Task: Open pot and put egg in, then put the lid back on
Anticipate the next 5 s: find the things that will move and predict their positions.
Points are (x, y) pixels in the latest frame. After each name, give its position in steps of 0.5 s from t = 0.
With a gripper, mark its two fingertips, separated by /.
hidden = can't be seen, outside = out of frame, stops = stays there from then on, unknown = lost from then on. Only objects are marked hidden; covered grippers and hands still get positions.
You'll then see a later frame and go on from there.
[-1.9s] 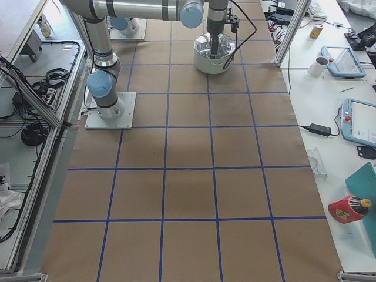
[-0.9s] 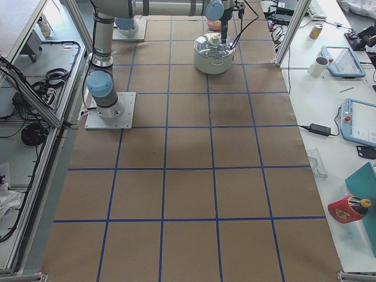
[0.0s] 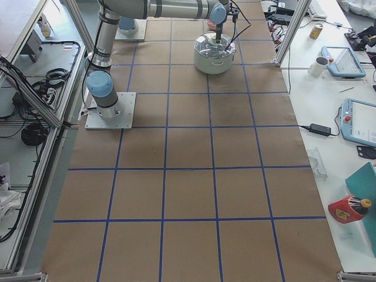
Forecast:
glass pot lid: (214, 45) (214, 45) (215, 45) (217, 45) (219, 45) (220, 61) (221, 77) (221, 82) (221, 84) stops
robot's left gripper: (221, 7)/(220, 14) (219, 11)/(217, 18) (216, 16)/(215, 23) (214, 20)/(213, 25) (215, 20)/(213, 26) (216, 21)/(214, 28) (215, 24)/(214, 29) (215, 24)/(214, 29) (215, 25)/(214, 29) (216, 23)/(215, 26) (214, 8)/(213, 12)
robot's right gripper: (219, 33)/(218, 43) (218, 35)/(217, 44) (217, 37)/(216, 42) (218, 33)/(217, 38) (222, 37)/(222, 43) (225, 57)/(226, 64) (224, 71)/(225, 79) (223, 73)/(225, 81) (224, 74)/(225, 82) stops

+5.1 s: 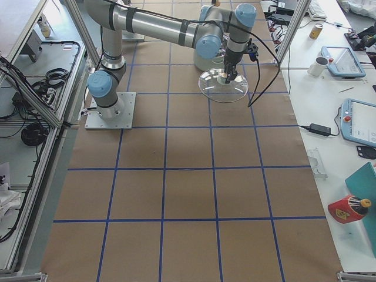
glass pot lid: (223, 85) (223, 85) (223, 85) (224, 86) (224, 87) (225, 87) (225, 83) (222, 66) (218, 47) (216, 41) (215, 41)
robot's left gripper: (214, 6)/(213, 10) (215, 14)/(215, 17) (214, 39)/(214, 43) (214, 47)/(214, 51) (213, 50)/(212, 55) (214, 46)/(213, 53) (214, 18)/(214, 26) outside outside outside outside
robot's right gripper: (226, 76)/(228, 83) (226, 75)/(228, 83) (226, 76)/(228, 83) (227, 77)/(229, 84) (226, 77)/(228, 85) (227, 77)/(229, 85) (227, 76)/(229, 83) (224, 54)/(225, 60) (220, 35)/(221, 41) (218, 31)/(218, 37) (217, 32)/(217, 37)

